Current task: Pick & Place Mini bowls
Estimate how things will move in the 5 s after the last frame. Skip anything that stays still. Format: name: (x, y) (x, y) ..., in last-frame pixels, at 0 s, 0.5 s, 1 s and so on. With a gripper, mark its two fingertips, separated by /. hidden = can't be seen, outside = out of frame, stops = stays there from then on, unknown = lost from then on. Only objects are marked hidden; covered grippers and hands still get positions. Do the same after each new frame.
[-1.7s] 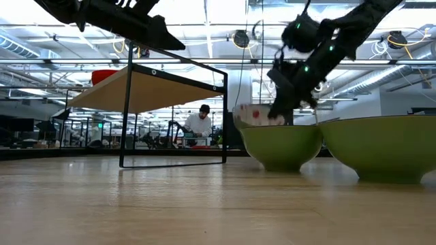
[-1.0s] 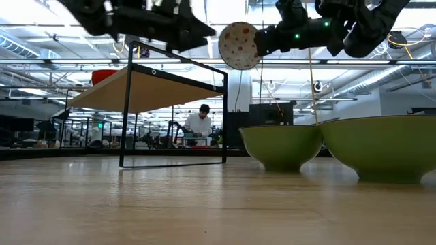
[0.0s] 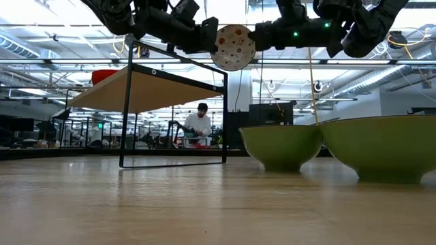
green bowl with floral interior: (233, 48) (192, 29) (165, 36) (152, 58) (150, 68) (155, 65) (151, 67) stops
robot's left gripper: (216, 47)/(217, 46) (182, 21)/(183, 21) (160, 31)/(160, 30) (143, 61)/(143, 61) (141, 71)/(141, 71) (139, 74)/(141, 72) (139, 74)/(141, 71) (156, 47)/(159, 45) (199, 32)/(201, 31) (217, 17)/(216, 15) (216, 16)/(217, 16)
robot's right gripper: (248, 37)/(248, 37) (245, 67)/(249, 66) (250, 80)/(254, 78) (252, 83)/(256, 81) (253, 84)/(257, 82) (253, 84)/(257, 82) (253, 84)/(257, 83) (253, 84)/(257, 82) (272, 61)/(271, 63) (352, 76)/(350, 86) (387, 115)/(383, 127)

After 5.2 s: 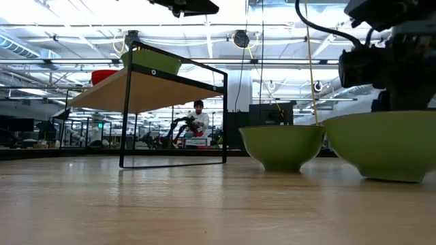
green bowl with floral interior: (396, 144) (396, 146) (400, 140) (392, 121) (360, 88) (290, 60) (283, 43) (279, 33) (278, 31) (272, 29) (267, 27)
robot's left gripper: (216, 9)/(217, 8) (216, 7)/(217, 6) (215, 10)/(217, 9) (215, 13)/(216, 11) (215, 13)/(216, 11) (215, 12)/(216, 11) (226, 18)/(228, 17) (226, 34)/(233, 35) (239, 16)/(252, 16) (247, 22)/(259, 24) (243, 26)/(255, 28)
robot's right gripper: (396, 132)/(392, 142) (400, 130)/(395, 141) (405, 149)/(404, 154) (377, 139)/(377, 139) (357, 97)/(357, 97) (304, 56)/(304, 56) (306, 40)/(306, 40) (295, 36)/(295, 36) (293, 33)/(293, 33) (287, 32)/(287, 32) (280, 34)/(280, 34)

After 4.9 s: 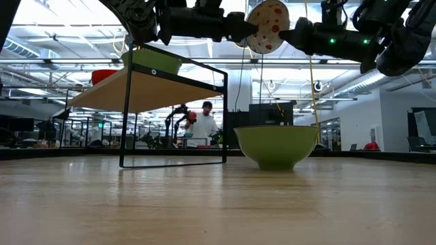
green bowl with floral interior: (267, 27) (266, 31) (264, 30) (239, 23) (215, 16) (177, 19) (155, 40) (150, 57) (150, 61) stops
robot's left gripper: (243, 25)/(256, 28) (245, 23)/(255, 27) (243, 26)/(248, 28) (238, 26)/(238, 26) (210, 11)/(211, 11) (164, 22)/(165, 22) (144, 45)/(144, 45) (142, 67)/(142, 67) (142, 69)/(143, 67) (150, 56)/(151, 54) (150, 58)/(150, 56)
robot's right gripper: (280, 33)/(280, 33) (280, 35)/(280, 35) (278, 35)/(278, 35) (271, 35)/(271, 35) (267, 42)/(269, 43) (268, 51)/(272, 53) (268, 52)/(272, 54) (268, 53)/(271, 55) (268, 54)/(271, 55) (268, 55)/(271, 56) (267, 57)/(271, 59)

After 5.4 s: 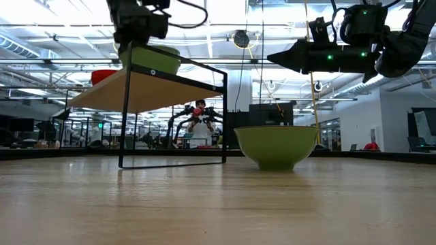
robot's left gripper: (144, 78)/(144, 75) (150, 76)/(150, 74) (174, 59)/(174, 55) (178, 57)/(178, 54) (177, 58)/(177, 55) (178, 63)/(178, 60) (174, 51)/(174, 47) (136, 47)/(136, 42) (134, 43)/(134, 38) (129, 51)/(128, 47) (173, 28)/(173, 25)

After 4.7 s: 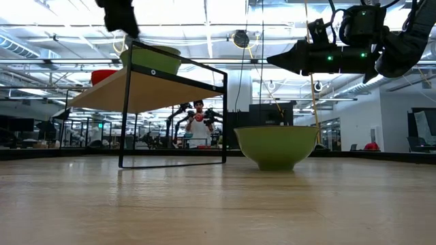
green bowl with floral interior: (277, 147) (277, 147) (277, 147) (277, 147) (277, 147) (277, 147) (277, 147) (277, 147) (277, 147) (282, 147) (307, 142)
robot's left gripper: (137, 41)/(137, 37) (181, 40)/(181, 38) (182, 55)/(183, 53) (184, 47)/(184, 45) (158, 19)/(159, 16) outside (135, 29)/(131, 25) outside outside outside outside
robot's right gripper: (267, 59)/(270, 61) (267, 59)/(270, 61) (267, 59)/(270, 61) (267, 59)/(270, 61) (266, 53)/(268, 56) (253, 50)/(254, 53) (304, 85)/(312, 90) (306, 123)/(316, 130) (299, 131)/(309, 139) (304, 142)/(314, 149) (318, 153)/(328, 157)

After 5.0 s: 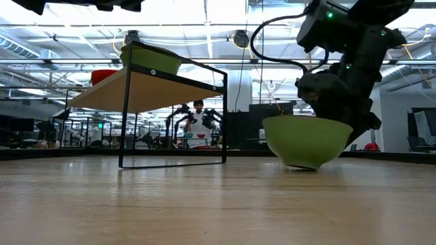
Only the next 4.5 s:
green bowl with floral interior: (307, 142) (305, 147) (305, 147) (306, 147) (309, 148) (320, 148) (281, 92) (245, 27) (234, 5) (230, 1)
robot's left gripper: outside outside outside outside outside outside outside outside outside (204, 4)/outside
robot's right gripper: (318, 153)/(328, 157) (315, 139)/(324, 146) (322, 136)/(331, 142) (330, 138)/(334, 141) (331, 138)/(334, 141) (331, 139)/(332, 139) (287, 81)/(287, 81) (267, 16)/(267, 16) outside outside

